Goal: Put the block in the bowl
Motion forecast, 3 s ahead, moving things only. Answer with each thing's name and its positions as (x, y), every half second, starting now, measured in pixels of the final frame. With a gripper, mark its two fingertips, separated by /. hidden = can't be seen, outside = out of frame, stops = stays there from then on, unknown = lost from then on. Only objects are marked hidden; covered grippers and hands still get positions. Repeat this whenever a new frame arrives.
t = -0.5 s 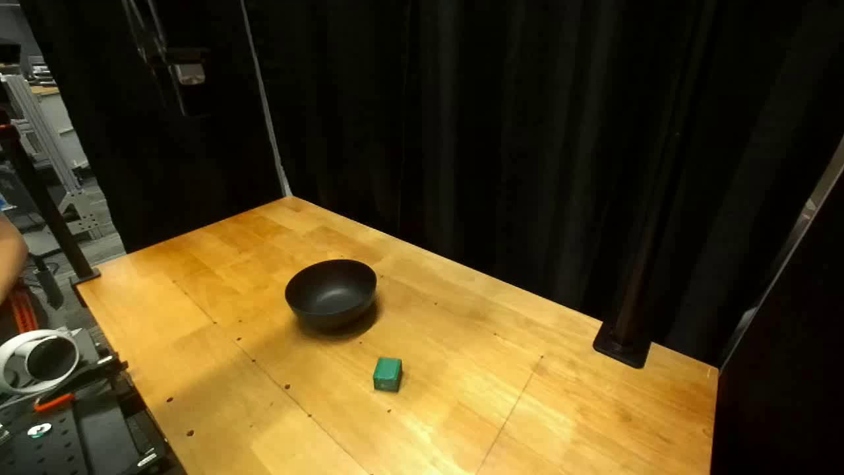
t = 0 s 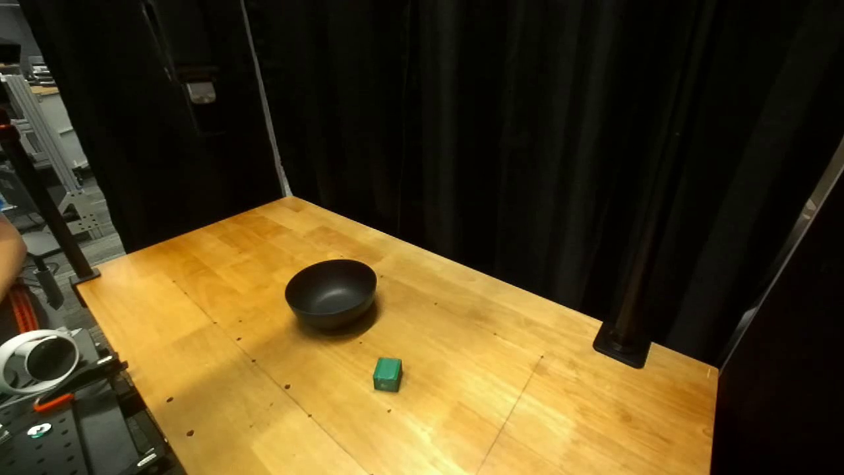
green block: (388, 375) (388, 375) (388, 375) (388, 375) (389, 376) (378, 328) (364, 270)
gripper: (216, 135)/(206, 129) (299, 295)/(306, 261) (345, 356)/(356, 316) (367, 381)/(378, 340) (379, 396)/(387, 366) (403, 372)/(407, 351) (349, 276)/(353, 258)

